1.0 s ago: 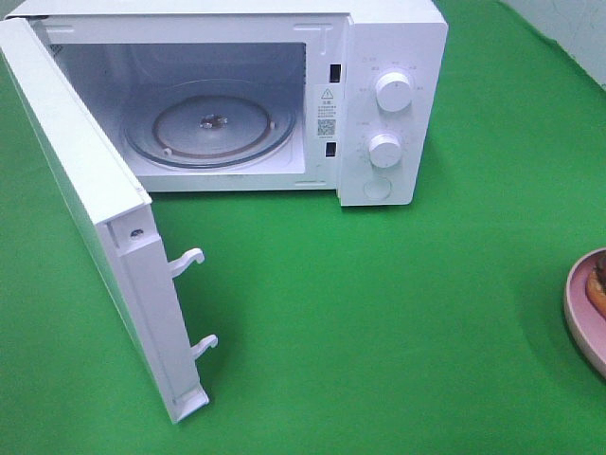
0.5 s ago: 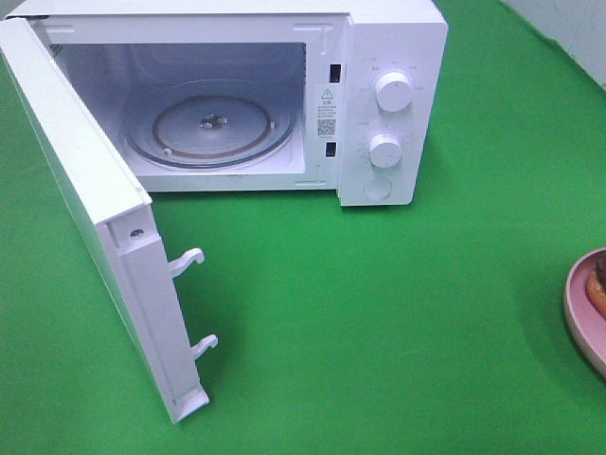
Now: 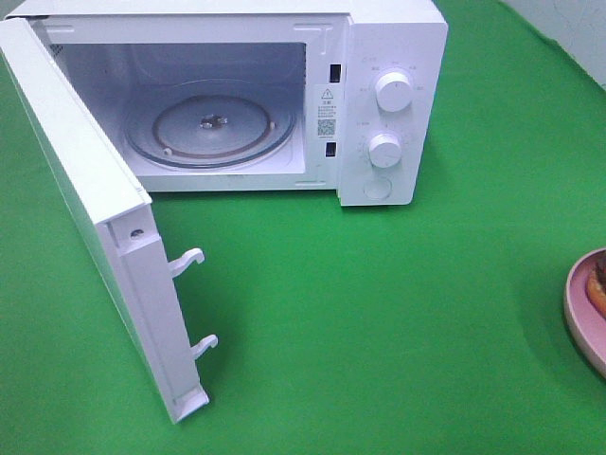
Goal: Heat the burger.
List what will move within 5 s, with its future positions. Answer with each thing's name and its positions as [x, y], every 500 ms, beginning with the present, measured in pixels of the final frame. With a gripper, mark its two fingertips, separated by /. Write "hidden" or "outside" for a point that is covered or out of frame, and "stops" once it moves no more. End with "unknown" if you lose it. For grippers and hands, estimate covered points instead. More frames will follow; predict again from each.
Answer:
white microwave door: [102, 212] [102, 212] [102, 212] [102, 212] [102, 212] [102, 212] [127, 196] [168, 159] [181, 132] [186, 117] [186, 115]
black robot gripper: outside outside outside outside outside outside [75, 183]/[87, 228] [139, 160]/[161, 199] [187, 120]/[216, 150] [238, 104]/[269, 132] [266, 108]/[297, 136]

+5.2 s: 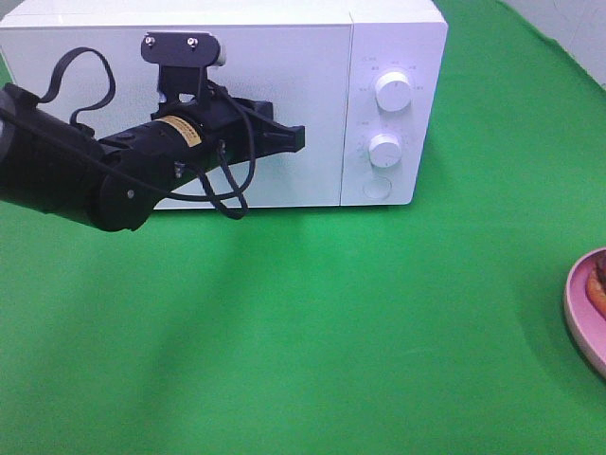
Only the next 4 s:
black robot gripper: [271, 111]/[303, 138] [285, 195]/[294, 218] [199, 242]/[205, 273] [103, 220]/[116, 261] outside outside outside outside outside

